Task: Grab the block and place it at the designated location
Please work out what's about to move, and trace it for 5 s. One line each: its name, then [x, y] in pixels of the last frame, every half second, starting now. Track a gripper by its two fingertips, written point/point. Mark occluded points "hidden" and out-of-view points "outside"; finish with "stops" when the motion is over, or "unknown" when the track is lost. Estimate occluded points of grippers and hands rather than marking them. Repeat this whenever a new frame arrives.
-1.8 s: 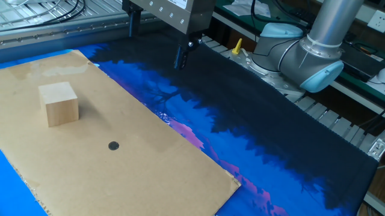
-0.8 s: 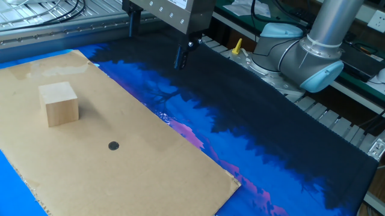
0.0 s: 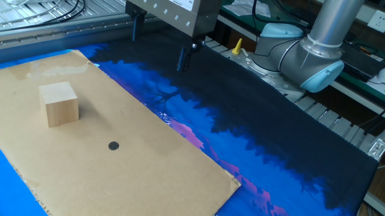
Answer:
gripper: [161, 55]/[158, 53] [156, 58]/[153, 56] [133, 57]/[130, 55] [108, 48]/[105, 46] [126, 54]/[90, 31] [127, 50]/[92, 28] [141, 50]/[112, 31] [128, 46]/[102, 23] [123, 46]/[98, 22] [123, 47]/[97, 23] [120, 52]/[87, 24]

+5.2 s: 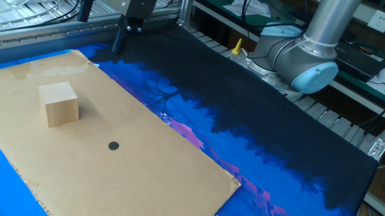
gripper: [117, 52]/[84, 24] [122, 52]/[84, 26] [110, 44]/[67, 19] [92, 50]/[50, 23] [85, 62]/[45, 33] [95, 64]/[55, 37] [94, 60]/[64, 38] [80, 70]/[50, 47] [76, 85]/[40, 57] [72, 91]/[40, 63] [63, 97]/[44, 73]

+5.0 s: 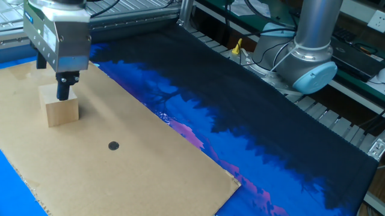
gripper: [62, 97]/[44, 72] [64, 103]/[42, 72] [64, 109]/[40, 79] [62, 113]/[42, 89] [63, 117]/[43, 93] [61, 118]/[44, 97] [58, 115]/[48, 103] [60, 114]/[49, 102] [73, 114]/[62, 102] [71, 109]/[69, 108] [66, 107]/[65, 105]

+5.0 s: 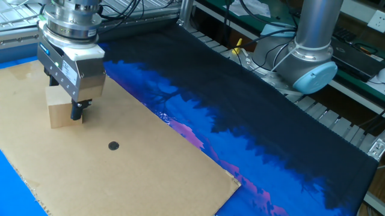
wooden block: [63, 106] [63, 106] [63, 106] [64, 107] [65, 108] [68, 109] [72, 110] [74, 111] [76, 112] [80, 110] [86, 113]
gripper: [66, 107]/[65, 105] [64, 106]/[63, 104] [67, 111]/[65, 109] [75, 123]/[58, 105] [77, 129]/[54, 107] [77, 127]/[58, 110] [79, 128]/[60, 112] [71, 121]/[69, 119] [74, 121]/[72, 120] [77, 120]/[76, 118] [84, 123]/[82, 121]

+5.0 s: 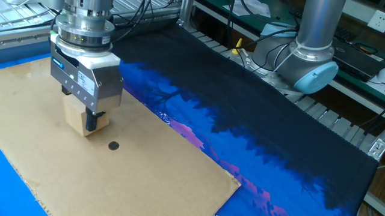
wooden block: [86, 113] [96, 120] [102, 125] [105, 128] [107, 132] [107, 134] [106, 136] stops
gripper: [83, 122]/[81, 120] [91, 128]/[89, 127] [98, 134]/[96, 132] [102, 137]/[100, 135] [104, 140]/[102, 139] [109, 149]/[97, 137] [109, 151]/[96, 139] [117, 162]/[84, 133] [118, 160]/[83, 132] [118, 151]/[88, 128] [119, 139]/[88, 118]

